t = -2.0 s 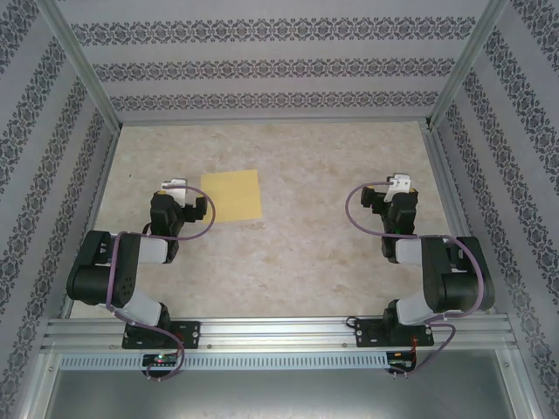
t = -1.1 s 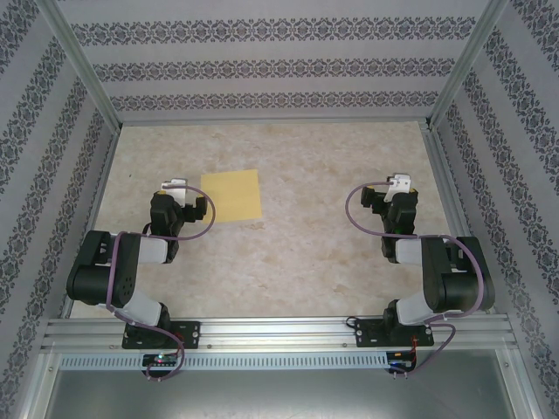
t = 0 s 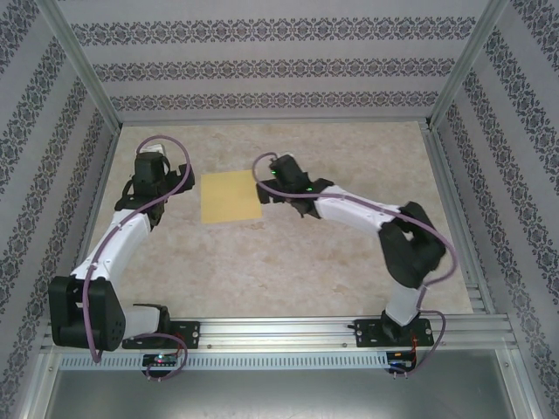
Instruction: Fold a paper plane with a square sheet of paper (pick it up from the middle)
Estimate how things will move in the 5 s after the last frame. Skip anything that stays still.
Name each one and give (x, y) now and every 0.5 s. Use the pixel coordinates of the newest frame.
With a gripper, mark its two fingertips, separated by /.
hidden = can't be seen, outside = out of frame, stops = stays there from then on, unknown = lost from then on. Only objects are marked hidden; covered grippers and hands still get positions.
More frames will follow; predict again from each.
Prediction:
yellow square sheet of paper: (231, 196) (231, 196) (239, 202) (267, 223) (273, 228) (271, 230) (285, 246) stops
robot's left gripper: (153, 179)/(184, 171) (155, 184)/(185, 175) (156, 187)/(186, 178) (157, 187)/(187, 177) (157, 188)/(187, 178) (156, 188)/(186, 179) (157, 190)/(187, 180) stops
robot's right gripper: (265, 188)/(294, 182) (239, 197)/(264, 187) (251, 213)/(275, 201) (286, 239)/(312, 227) (256, 212)/(274, 210) (246, 229)/(259, 226) (260, 244)/(283, 234) (271, 240)/(299, 232) (272, 243)/(296, 237) (272, 242)/(297, 236) (267, 242)/(294, 236)

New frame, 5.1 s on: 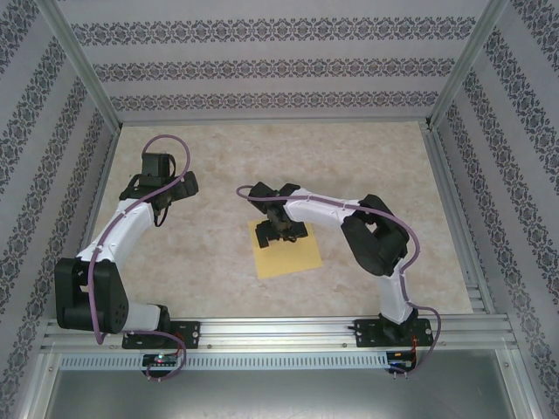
yellow square sheet of paper: (285, 246) (282, 245) (255, 229) (259, 229) (263, 232) stops
robot's left gripper: (158, 192)/(188, 183) (159, 193)/(189, 183) (176, 206)/(202, 194) (192, 213)/(216, 201) (210, 218)/(231, 207) (236, 231)/(249, 224) (243, 231)/(251, 227) (241, 230)/(249, 226) (238, 226)/(246, 222) (235, 224)/(243, 219) (236, 225)/(242, 221)
robot's right gripper: (268, 243)/(294, 237) (271, 244)/(289, 240) (250, 224)/(255, 224) (257, 224)/(268, 225) (269, 224)/(283, 224) (267, 227)/(284, 226) (265, 229)/(281, 227) (260, 232)/(274, 231) stops

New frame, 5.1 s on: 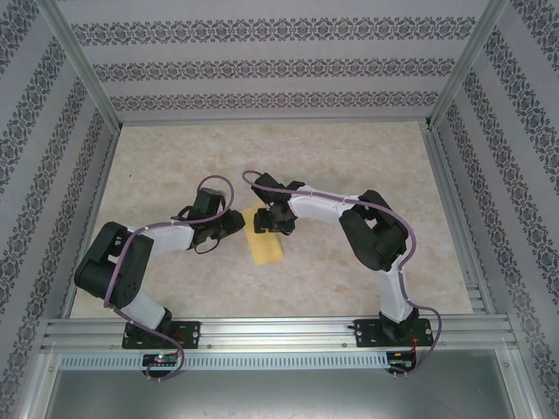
robot's right gripper: (262, 231)/(278, 230) (261, 231)/(278, 231) (262, 231)/(278, 231) (262, 232)/(279, 232) (262, 232)/(279, 232) (262, 232)/(279, 232) (260, 229)/(277, 230) (266, 211)/(274, 212) (258, 226)/(259, 226) (262, 231)/(264, 231) (270, 231)/(272, 231)

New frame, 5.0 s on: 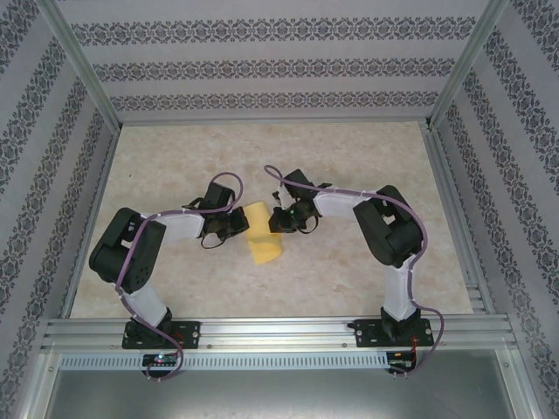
robot's left gripper: (246, 228)/(246, 228) (246, 228)/(246, 228) (247, 228)/(247, 228) (247, 228)/(247, 228) (247, 228)/(247, 228) (247, 228)/(247, 228) (247, 228)/(247, 228) (247, 228)/(247, 228) (247, 227)/(248, 227) (241, 217)/(248, 214) (227, 232)/(234, 228)
robot's right gripper: (271, 231)/(273, 231) (257, 217)/(257, 217) (267, 217)/(267, 217) (259, 208)/(259, 208) (270, 200)/(270, 200) (266, 218)/(266, 218) (269, 237)/(269, 237) (277, 248)/(278, 248) (286, 250)/(288, 250) (262, 217)/(265, 217) (256, 217)/(259, 217)

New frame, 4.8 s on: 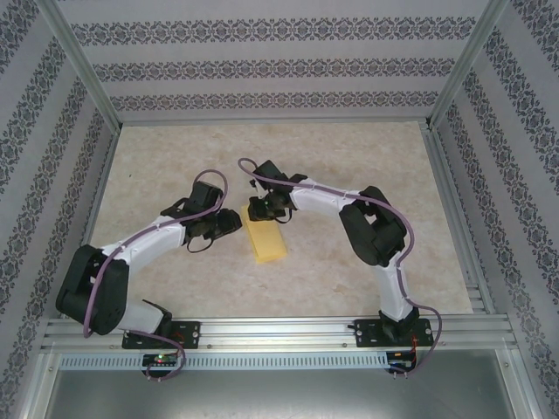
yellow square sheet of paper: (265, 232) (266, 232) (287, 231) (283, 229) (279, 226) (275, 224) (280, 224) stops
robot's left gripper: (229, 229)/(238, 225) (228, 232)/(235, 229) (250, 238)/(257, 236) (266, 240)/(270, 239) (260, 235)/(264, 234) (250, 230)/(254, 228) (268, 238)/(269, 237) (277, 237)/(278, 237) stops
robot's right gripper: (253, 218)/(256, 217) (262, 216)/(266, 216) (293, 216)/(298, 217) (296, 229)/(301, 230) (289, 240)/(293, 241) (273, 238)/(278, 239) (284, 228)/(286, 229) (282, 231)/(284, 232) (282, 232)/(282, 232) (282, 234)/(282, 234) (285, 230)/(285, 230)

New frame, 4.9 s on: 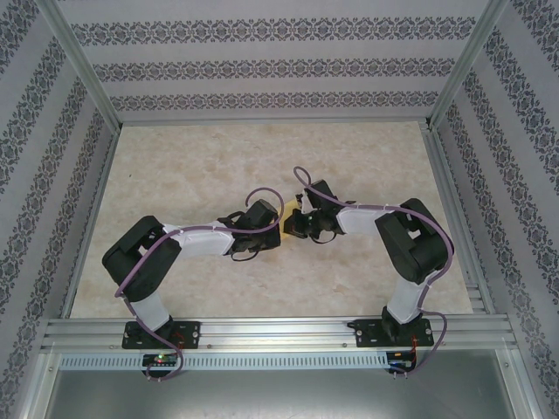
robot's right gripper: (284, 232)/(284, 232) (286, 232)/(287, 232) (286, 233)/(287, 233) (286, 234)/(286, 234) (293, 229)/(294, 229) (298, 221)/(299, 221) (295, 228)/(295, 228) (310, 212)/(310, 212) (291, 233)/(291, 233) stops

